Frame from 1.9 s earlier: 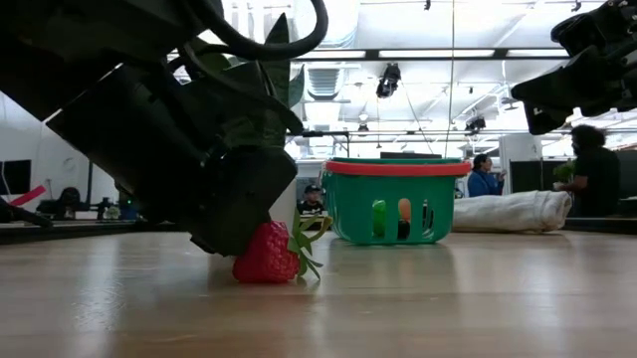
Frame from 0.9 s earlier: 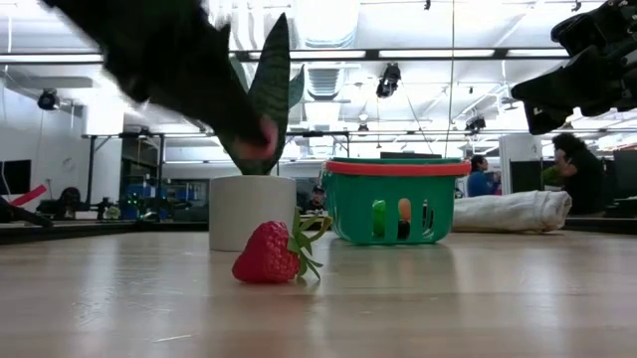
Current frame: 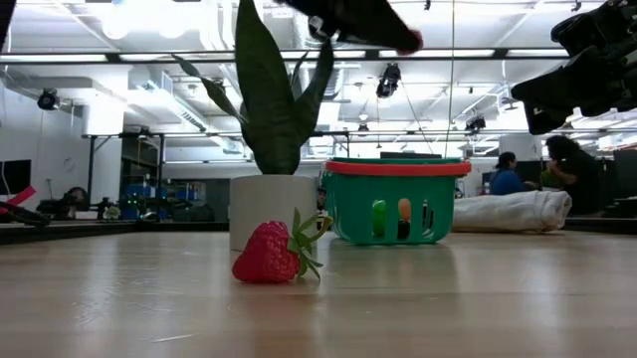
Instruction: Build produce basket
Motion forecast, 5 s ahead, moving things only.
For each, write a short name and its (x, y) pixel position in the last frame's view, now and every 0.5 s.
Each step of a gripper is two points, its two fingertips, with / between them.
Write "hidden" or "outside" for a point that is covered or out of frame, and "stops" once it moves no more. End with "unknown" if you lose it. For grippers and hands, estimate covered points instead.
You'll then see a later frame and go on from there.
small pink toy fruit: (407, 42) hidden (373, 67) (380, 128) (380, 143) hidden hidden hidden hidden hidden hidden
robot's left gripper: (404, 20)/(406, 20) outside (359, 72)/(360, 72) (375, 124)/(376, 124) (361, 145)/(361, 145) (347, 153)/(347, 153) (346, 154)/(347, 154) (375, 71)/(378, 68) outside outside outside

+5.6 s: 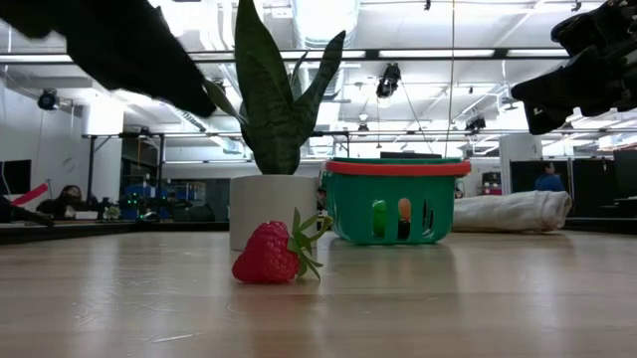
red toy strawberry: (275, 253) (275, 253) (275, 253) (276, 253) (281, 198) (286, 115) hidden hidden (347, 22) (356, 72) (364, 121)
robot's left gripper: (223, 95)/(214, 68) (274, 175)/(269, 168) (290, 229)/(285, 234) (297, 246)/(293, 252) (298, 230)/(295, 231) outside outside outside (354, 23)/(352, 18) (382, 97)/(380, 93) (368, 129)/(366, 127)

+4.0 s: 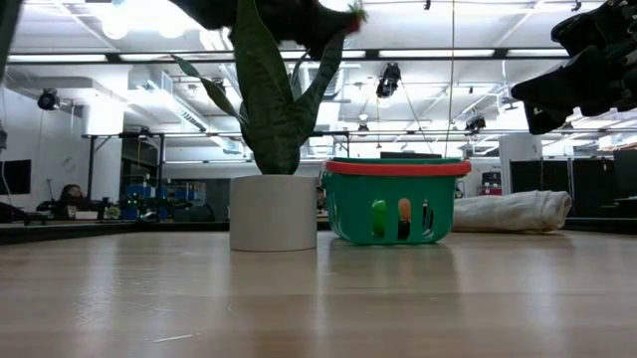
red toy strawberry: (347, 22) (356, 72) (364, 121) (363, 145) hidden hidden hidden hidden hidden hidden hidden
robot's left gripper: (354, 23)/(352, 18) (382, 97)/(380, 93) (368, 129)/(366, 127) (359, 141)/(356, 138) (366, 133)/(362, 129) outside outside (204, 2)/(204, 1) (160, 12)/(158, 10) (162, 63)/(159, 61) (150, 73)/(148, 72)

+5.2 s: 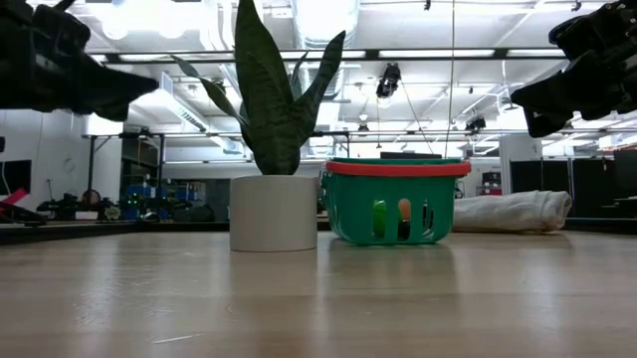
robot's left gripper: (153, 89)/(153, 88) (154, 99)/(153, 99) (160, 118)/(160, 118) (162, 97)/(162, 97) stops
robot's right gripper: (513, 100)/(513, 100) (513, 100)/(513, 100) (513, 100)/(513, 100) (495, 69)/(495, 69) (518, 74)/(517, 75) (517, 78)/(517, 78) stops

